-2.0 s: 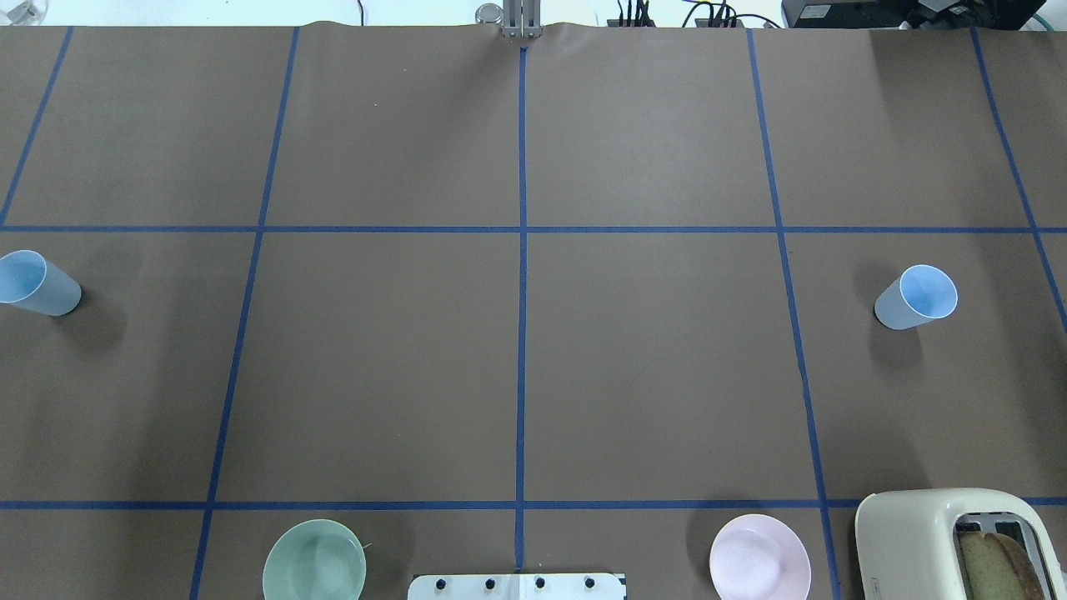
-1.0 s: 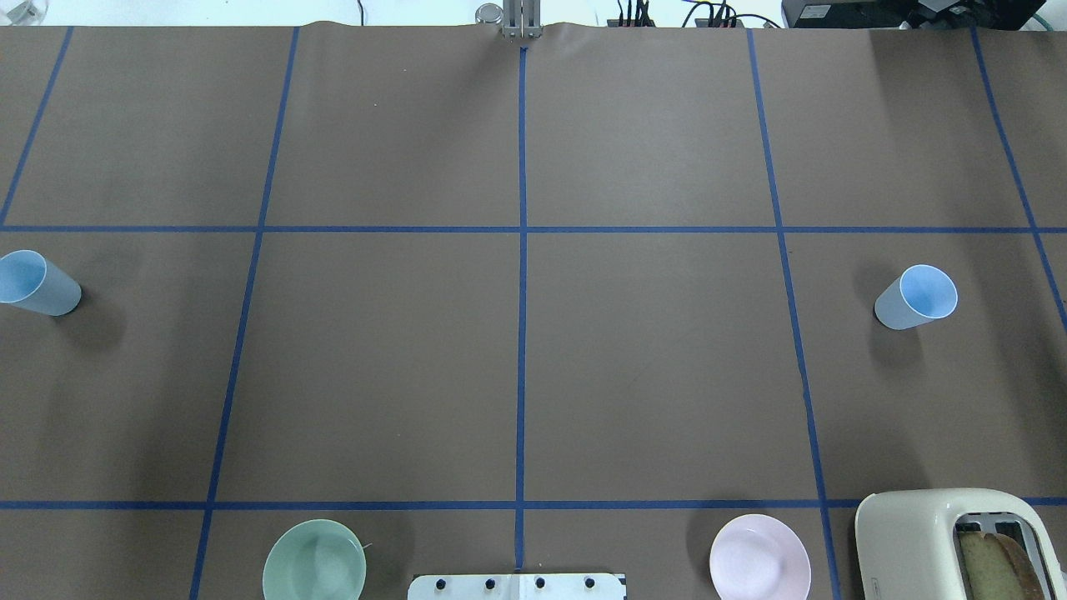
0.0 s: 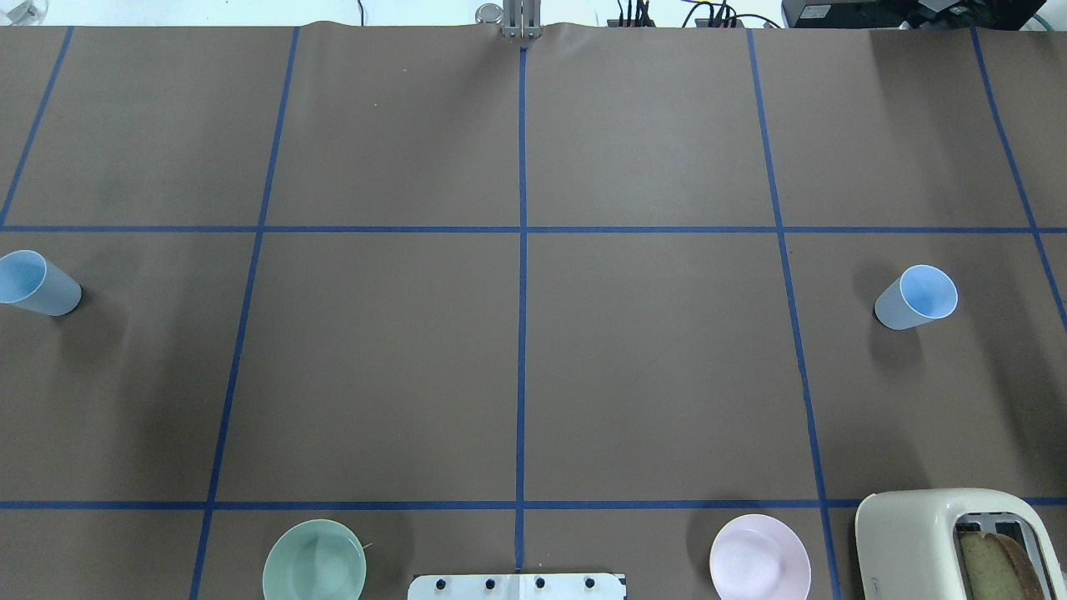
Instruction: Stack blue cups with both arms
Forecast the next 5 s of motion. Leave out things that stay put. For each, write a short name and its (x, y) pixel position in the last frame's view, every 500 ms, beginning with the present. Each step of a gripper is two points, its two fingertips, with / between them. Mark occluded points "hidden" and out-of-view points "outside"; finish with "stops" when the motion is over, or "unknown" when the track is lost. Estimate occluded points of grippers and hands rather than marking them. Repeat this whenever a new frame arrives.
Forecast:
light blue cup: (38, 283) (38, 283) (38, 283) (38, 283) (38, 283) (43, 279) (68, 254) (120, 236) (268, 256) (353, 269) (374, 274)
robot's left gripper: outside outside outside/(7, 239) outside/(23, 261) outside/(36, 276) (23, 272)/(26, 273) (61, 241)/(62, 242) (137, 212)/(139, 213) (280, 252)/(282, 252) (352, 275)/(354, 275) (374, 280)/(376, 280)
robot's right gripper: outside outside outside outside outside outside (1057, 197)/outside (999, 201)/(1054, 196) (961, 208)/(1016, 206) (920, 233)/(972, 232) (921, 263)/(972, 261)

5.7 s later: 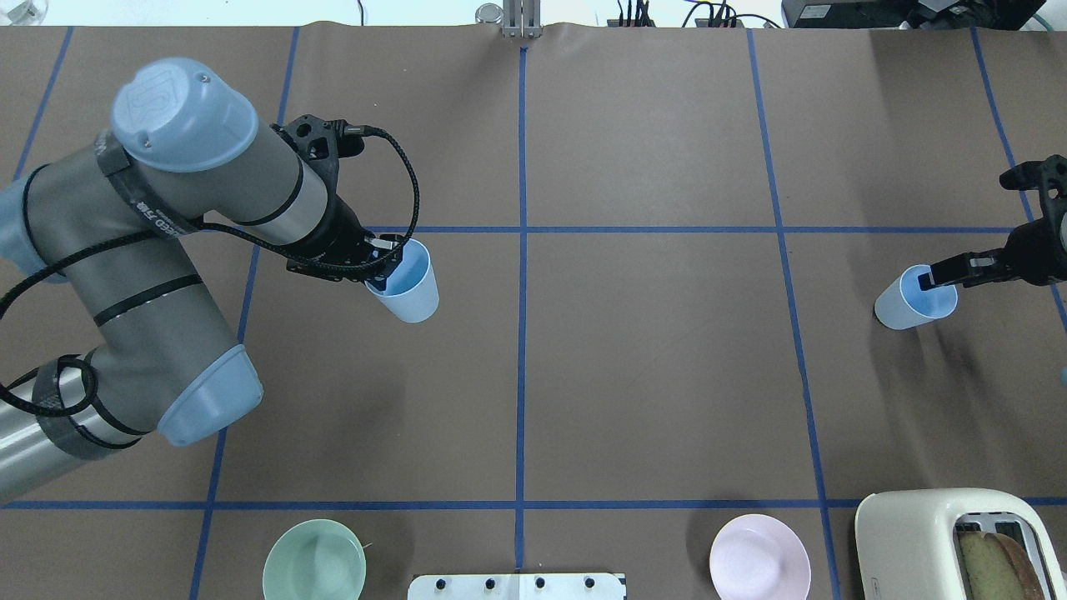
light blue cup: (403, 280) (409, 281) (444, 289) (476, 298) (509, 308) (518, 314) (521, 320) stops
light blue cup: (917, 297) (916, 294) (908, 279) (883, 233) (858, 187) (848, 172) (839, 161) (778, 162) (669, 187) (579, 238) (531, 272)
robot's left gripper: (379, 282)/(382, 282) (381, 282)/(384, 282) (420, 293)/(422, 292) (470, 302)/(472, 302) (489, 309)/(491, 309) (493, 317)/(495, 317) (498, 319)/(504, 319) (451, 287)/(500, 287) (307, 209)/(370, 214) (180, 157)/(238, 167) (111, 145)/(168, 157)
robot's right gripper: (918, 283)/(963, 280) (933, 290)/(939, 290) (928, 275)/(930, 275) (900, 203)/(902, 203) (879, 174)/(881, 174) (874, 169)/(875, 170) (867, 161)/(869, 161) (836, 142)/(838, 142) (702, 184)/(704, 185) (602, 238)/(604, 239) (562, 273)/(564, 273)

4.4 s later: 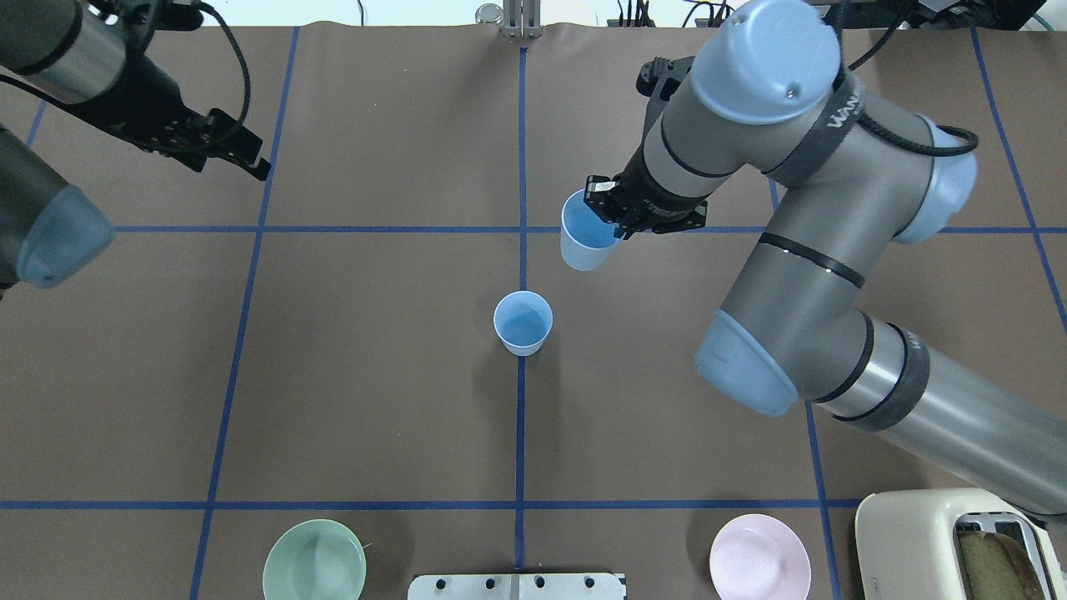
light blue cup: (590, 230) (539, 265) (525, 288) (522, 301) (523, 310) (525, 318) stops
robot's left gripper: (205, 165)/(264, 174) (120, 145)/(176, 157) (99, 147)/(155, 160) (97, 150)/(153, 163) (96, 151)/(152, 164) (96, 152)/(152, 164) (58, 155)/(112, 172) outside/(32, 179) outside outside outside
robot's right gripper: (619, 230)/(622, 230) (566, 266)/(568, 267) (554, 289)/(557, 290) (551, 301)/(553, 301) (550, 302)/(552, 303) (544, 293)/(565, 296) (597, 208)/(667, 213) (809, 140)/(878, 133) (1002, 142)/outside outside outside

